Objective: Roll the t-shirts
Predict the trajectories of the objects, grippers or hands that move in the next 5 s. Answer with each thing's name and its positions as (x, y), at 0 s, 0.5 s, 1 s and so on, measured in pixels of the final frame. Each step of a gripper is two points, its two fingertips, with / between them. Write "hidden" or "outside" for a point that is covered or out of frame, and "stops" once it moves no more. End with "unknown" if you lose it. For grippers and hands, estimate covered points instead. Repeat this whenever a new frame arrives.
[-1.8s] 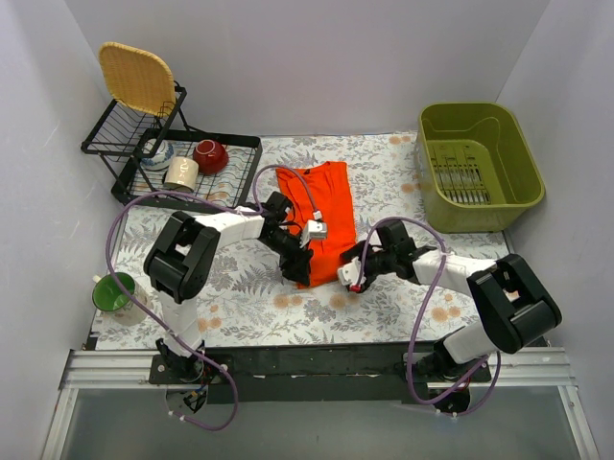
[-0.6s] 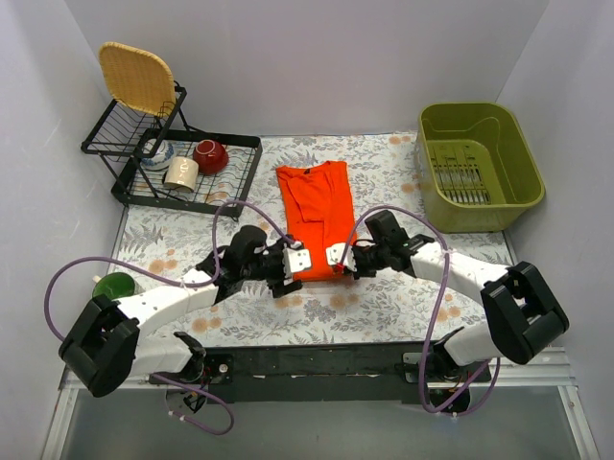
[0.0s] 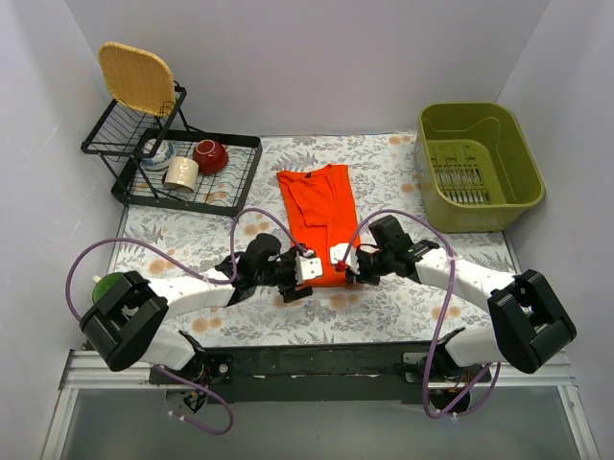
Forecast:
orange t-shirt: (319, 225) (319, 226) (319, 229) (318, 233) (318, 239) (319, 244) (319, 245) (318, 242) stops
robot's left gripper: (310, 265)/(313, 291) (313, 278)/(314, 281) (311, 283)/(311, 287) (310, 287)/(311, 290) (305, 284)/(305, 287) (300, 297)/(300, 299) (300, 287)/(300, 289) (295, 283)/(295, 285) (281, 244)/(287, 265) (307, 275)/(307, 298) (306, 279)/(305, 299)
robot's right gripper: (346, 279)/(346, 278) (346, 280)/(346, 280) (352, 294)/(350, 262) (348, 296)/(346, 281) (344, 290)/(344, 288) (345, 299)/(344, 297) (344, 293)/(343, 292) (339, 288)/(338, 288) (341, 287)/(341, 287) (340, 281)/(341, 281) (340, 281)/(341, 281)

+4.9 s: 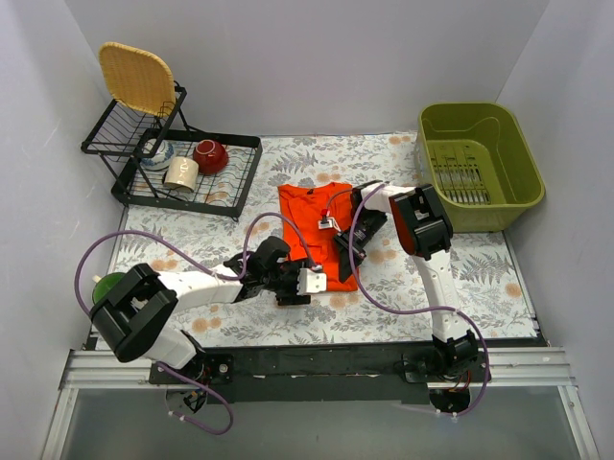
robot's left gripper: (307, 278)/(306, 299) (308, 284)/(308, 292) (308, 287)/(309, 291) (308, 285)/(309, 288) (307, 285)/(309, 288) (305, 285)/(307, 288) (298, 261)/(302, 274) (300, 283)/(300, 302) (300, 292)/(300, 299) (303, 288)/(304, 290) (304, 283)/(304, 285)
robot's right gripper: (340, 281)/(341, 281) (354, 257)/(353, 245) (359, 305)/(352, 272) (346, 305)/(337, 273) (337, 301)/(330, 278) (337, 290)/(336, 288) (331, 289)/(330, 285) (335, 290)/(335, 287) (335, 289)/(334, 286) (350, 272)/(351, 238) (349, 306)/(343, 272)

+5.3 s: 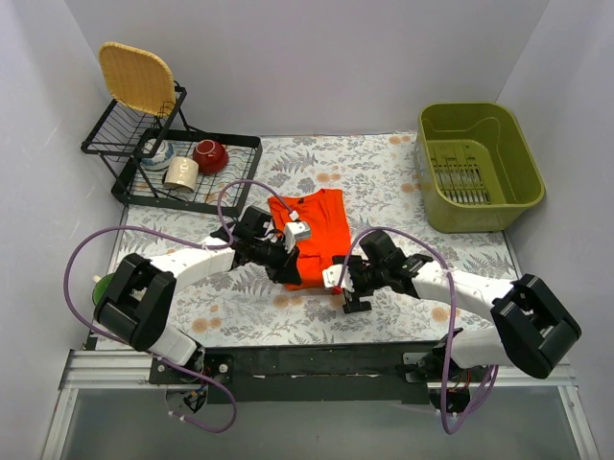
orange t-shirt: (312, 240) (310, 241) (309, 249) (311, 253) (310, 251) (310, 249) (309, 248) (309, 250) (308, 253) (305, 253) (303, 253)
robot's left gripper: (301, 281)/(302, 283) (296, 282)/(297, 284) (291, 286)/(291, 288) (288, 288)/(289, 290) (287, 274)/(288, 275) (287, 242)/(295, 260) (293, 282)/(295, 301) (295, 287)/(295, 289) (299, 287)/(299, 289) (298, 285)/(298, 287) (297, 282)/(298, 283)
robot's right gripper: (343, 304)/(336, 273) (335, 279)/(333, 272) (334, 291)/(332, 287) (331, 287)/(329, 284) (329, 277)/(327, 275) (328, 276)/(327, 274) (327, 275)/(327, 274) (333, 275)/(328, 264) (353, 298)/(343, 264) (335, 301)/(327, 268) (331, 293)/(328, 267)

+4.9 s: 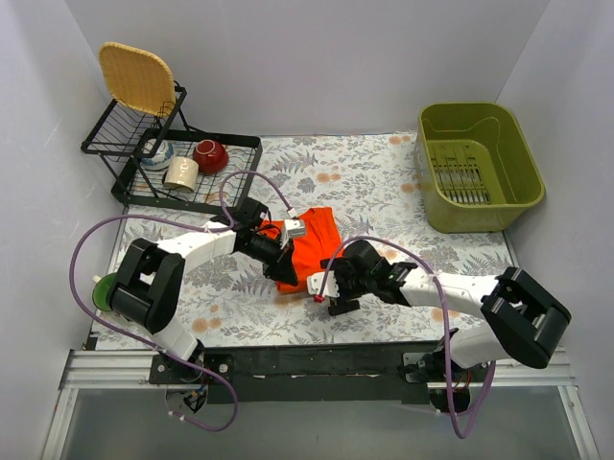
orange t-shirt: (303, 253) (300, 253) (301, 255) (302, 256) (304, 260) (309, 267) stops
robot's left gripper: (298, 282)/(298, 284) (284, 277)/(288, 293) (290, 273)/(295, 292) (291, 276)/(297, 295) (295, 287)/(296, 290) (296, 290)/(297, 293) (290, 291)/(291, 294) (275, 280)/(279, 292) (289, 289)/(291, 310) (289, 292)/(290, 302) (288, 305)/(288, 307)
robot's right gripper: (334, 300)/(329, 270) (327, 277)/(326, 271) (328, 282)/(326, 276) (328, 281)/(327, 275) (332, 286)/(331, 280) (337, 287)/(335, 282) (332, 291)/(330, 287) (328, 284)/(328, 282) (327, 282)/(327, 281) (327, 282)/(327, 281) (347, 249)/(348, 228)

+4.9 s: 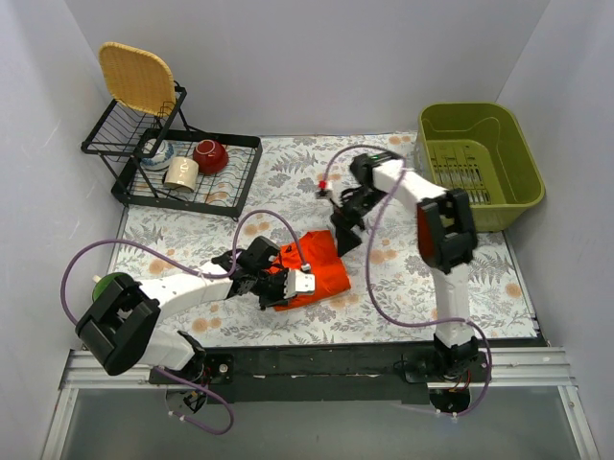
orange t-shirt: (309, 270) (305, 270) (301, 269) (294, 263) (297, 265) (299, 265) (303, 271) (313, 287) (311, 291) stops
robot's left gripper: (289, 303)/(289, 306) (288, 301)/(288, 303) (285, 294)/(285, 295) (280, 287)/(282, 291) (274, 268)/(280, 290) (283, 273)/(287, 298) (284, 284)/(285, 287) (294, 298)/(294, 301) (287, 299)/(287, 301) (259, 284)/(263, 300) (286, 278)/(289, 303)
robot's right gripper: (338, 255)/(336, 239) (343, 301)/(332, 269) (331, 301)/(319, 271) (311, 274)/(307, 261) (315, 279)/(312, 269) (314, 278)/(312, 269) (317, 280)/(314, 271) (336, 296)/(333, 290) (328, 295)/(325, 291) (324, 291)/(323, 289) (322, 288)/(323, 287)

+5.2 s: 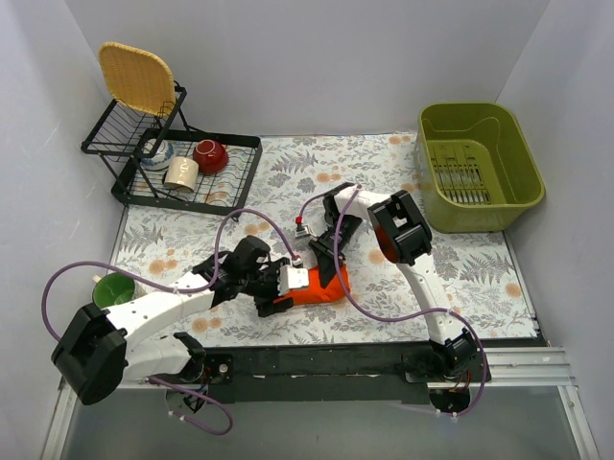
orange t-shirt: (309, 287) (309, 286) (306, 289) (300, 292) (293, 292) (295, 287) (305, 283) (312, 290) (313, 293) stops
robot's left gripper: (285, 286)/(287, 310) (288, 295)/(288, 300) (287, 301)/(287, 306) (285, 304)/(286, 307) (279, 301)/(279, 304) (270, 282)/(274, 292) (277, 249)/(283, 267) (300, 268)/(302, 287) (307, 284)/(306, 304) (304, 294)/(303, 306) (303, 293)/(303, 302)
robot's right gripper: (322, 287)/(323, 287) (323, 275)/(324, 272) (356, 278)/(351, 246) (333, 303)/(320, 272) (324, 300)/(313, 274) (315, 279)/(310, 269) (329, 284)/(325, 277) (335, 294)/(333, 289) (336, 297)/(335, 295) (335, 293)/(334, 292) (363, 269)/(361, 240)

